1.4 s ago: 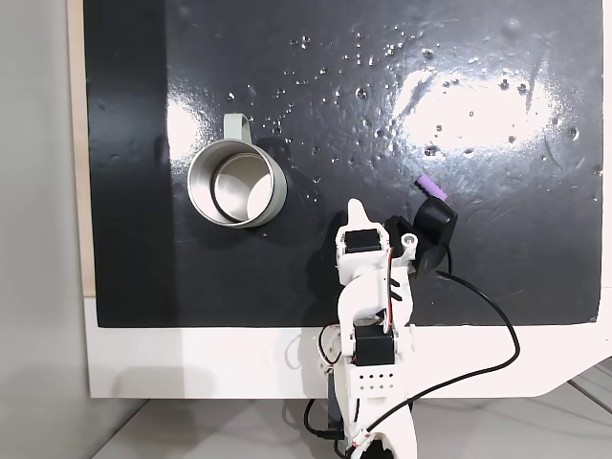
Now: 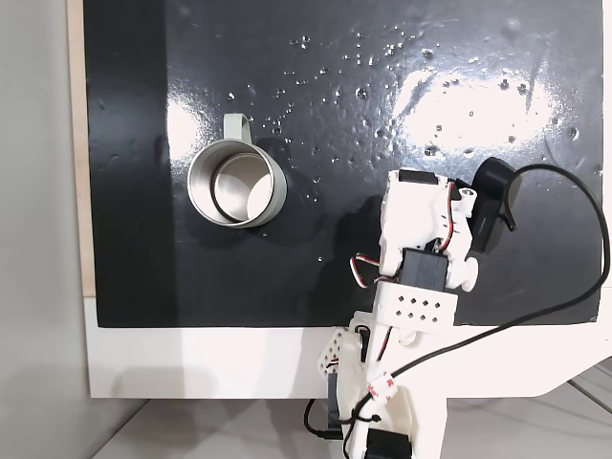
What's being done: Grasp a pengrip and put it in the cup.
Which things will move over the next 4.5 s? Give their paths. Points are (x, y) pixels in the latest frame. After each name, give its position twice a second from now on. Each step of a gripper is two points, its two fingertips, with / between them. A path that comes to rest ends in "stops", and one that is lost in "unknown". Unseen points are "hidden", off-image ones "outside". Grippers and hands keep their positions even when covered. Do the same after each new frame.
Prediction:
purple pen grip: hidden hidden hidden hidden (432, 187) (430, 188) (381, 187) hidden hidden hidden
gripper: (409, 174)/(409, 174) (420, 164)/(420, 164) (431, 176)/(436, 168) (439, 189)/(454, 165) (431, 202)/(445, 180) (435, 200)/(436, 198) (402, 182)/(402, 181) (299, 182)/(298, 181) (221, 189)/(220, 188) (219, 183)/(199, 151)

